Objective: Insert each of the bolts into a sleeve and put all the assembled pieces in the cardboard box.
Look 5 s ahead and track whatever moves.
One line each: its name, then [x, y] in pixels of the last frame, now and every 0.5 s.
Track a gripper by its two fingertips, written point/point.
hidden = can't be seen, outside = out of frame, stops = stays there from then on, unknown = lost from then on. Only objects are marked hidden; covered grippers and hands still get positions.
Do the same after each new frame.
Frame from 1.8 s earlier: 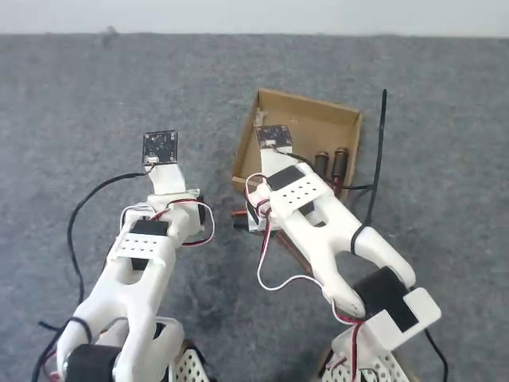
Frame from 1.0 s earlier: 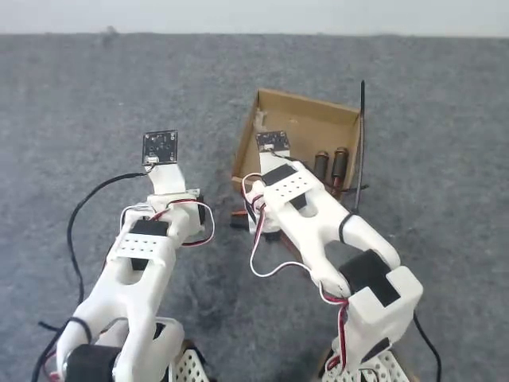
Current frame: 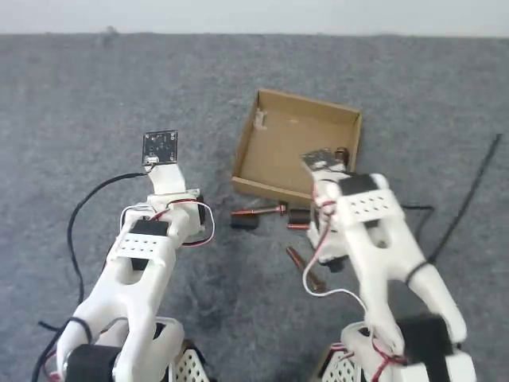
copper bolt: [305, 271] [305, 271] [305, 271] [305, 271] hidden hidden [311, 267] hidden hidden [283, 265] [283, 264]
black sleeve: [334, 261] [371, 264] [397, 266] [411, 267] stops
left gripper: [178, 215]/[185, 215] [183, 221]/[189, 221] [204, 234]/[209, 238] [247, 253]/[248, 263] [279, 263]/[274, 279] [306, 258]/[299, 277] [306, 255]/[304, 272] [303, 255]/[308, 269] [276, 256]/[282, 268] [266, 245]/[276, 260] [273, 248]/[281, 265]
right gripper: [326, 257]/[341, 255] [364, 258]/[380, 259] [390, 260]/[405, 263] [405, 260]/[420, 264] stops

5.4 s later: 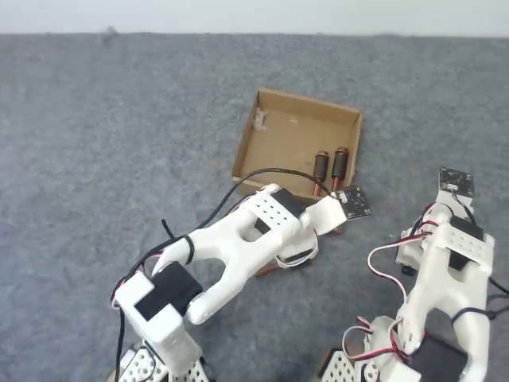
copper bolt: [282, 265] hidden hidden hidden hidden [175, 180] [174, 178] [174, 178] [177, 177] stops
black sleeve: [410, 265] [410, 265] [402, 261] hidden hidden hidden [341, 134] [307, 136] [296, 173] [287, 194] [274, 197]
left gripper: [285, 251]/[290, 267] [292, 255]/[296, 263] [273, 243]/[278, 251] [233, 214]/[240, 219] [193, 185]/[202, 187] [169, 166]/[178, 165] [169, 165]/[178, 164] [169, 165]/[178, 164] [171, 163]/[181, 162] stops
right gripper: [404, 259]/[419, 263] [404, 259]/[419, 263] [396, 255]/[411, 258] [391, 247]/[407, 249] [387, 239]/[402, 241] [373, 213]/[388, 214] [340, 148]/[356, 145] [298, 137]/[315, 132] [287, 174]/[304, 169] [278, 195]/[295, 189] [266, 200]/[283, 192]

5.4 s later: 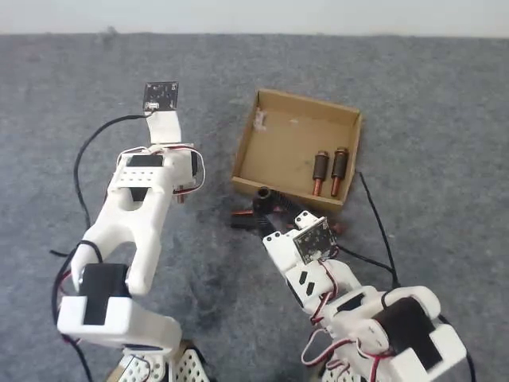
copper bolt: [178, 177] [185, 166] hidden hidden [212, 144] [222, 151] [232, 155] [242, 157] [252, 160] [253, 162] [256, 167]
left gripper: [173, 162]/[182, 162] [180, 151]/[189, 151] [200, 144]/[209, 145] [201, 138]/[212, 138] [205, 136]/[217, 137] [215, 143]/[227, 145] [225, 147]/[237, 149] [236, 149]/[247, 152] [246, 152]/[258, 155] [247, 155]/[258, 158] [250, 160]/[262, 162]

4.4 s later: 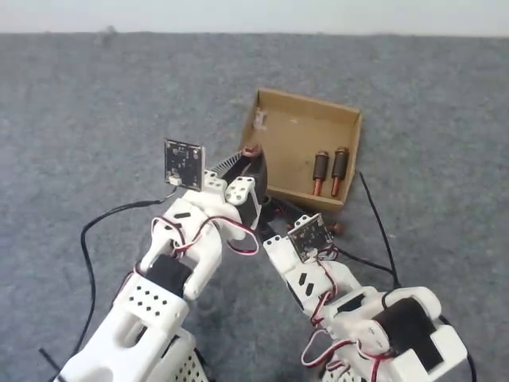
copper bolt: [252, 162] [256, 166] [258, 173] [259, 179] [260, 182] [264, 187] [267, 193] [273, 196] [281, 199] stops
black sleeve: [266, 206] [266, 206] [266, 206] [265, 206] [265, 206] [267, 204] [269, 203] [274, 202] [281, 201] stops
left gripper: [246, 154]/[258, 157] [250, 158]/[262, 161] [251, 166]/[263, 169] [253, 172]/[265, 175] [254, 176]/[266, 179] [257, 181]/[269, 185] [260, 187]/[272, 190] [259, 189]/[276, 194] [256, 185]/[281, 195] [241, 173]/[265, 181] [211, 156]/[222, 159]
right gripper: [258, 210]/[274, 201] [258, 210]/[274, 201] [258, 210]/[274, 201] [257, 210]/[273, 201] [257, 210]/[273, 201] [260, 208]/[276, 199] [262, 206]/[278, 198] [266, 204]/[283, 197] [274, 201]/[290, 194] stops

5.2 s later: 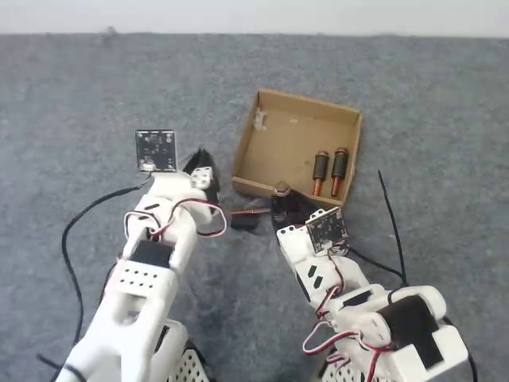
copper bolt: [282, 199] [288, 197] [294, 195] [307, 197] [322, 199] hidden hidden [326, 162] [312, 159] stops
black sleeve: [282, 201] [287, 199] [293, 197] [306, 198] [322, 200] hidden hidden hidden [309, 150] stops
left gripper: [199, 150]/[204, 150] [177, 170]/[183, 170] [172, 172]/[178, 171] stops
right gripper: [274, 201]/[290, 193] [279, 198]/[296, 191] [285, 195]/[303, 189] [298, 197]/[316, 192] [313, 200]/[330, 196] [328, 191]/[345, 188] [336, 172]/[352, 170] [325, 155]/[340, 155] [306, 151]/[321, 151] [303, 150]/[319, 150] [300, 160]/[323, 154]

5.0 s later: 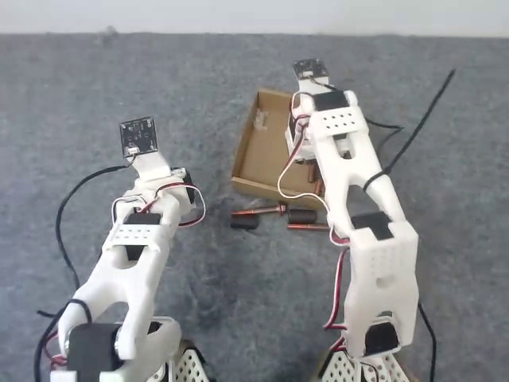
black sleeve: [244, 222] [244, 222] [244, 222] [244, 222] hidden hidden hidden hidden hidden hidden [326, 237]
left gripper: [172, 170]/[178, 169] [167, 169]/[173, 168] [144, 162]/[150, 159] [138, 161]/[144, 158] stops
right gripper: [300, 160]/[323, 154] [290, 182]/[312, 175] [266, 208]/[278, 191] [249, 227]/[258, 207] [243, 233]/[248, 213] [243, 233]/[247, 213] [243, 232]/[246, 213] [243, 229]/[246, 213] [258, 230]/[262, 217] [295, 238]/[304, 225] [317, 242]/[328, 230]

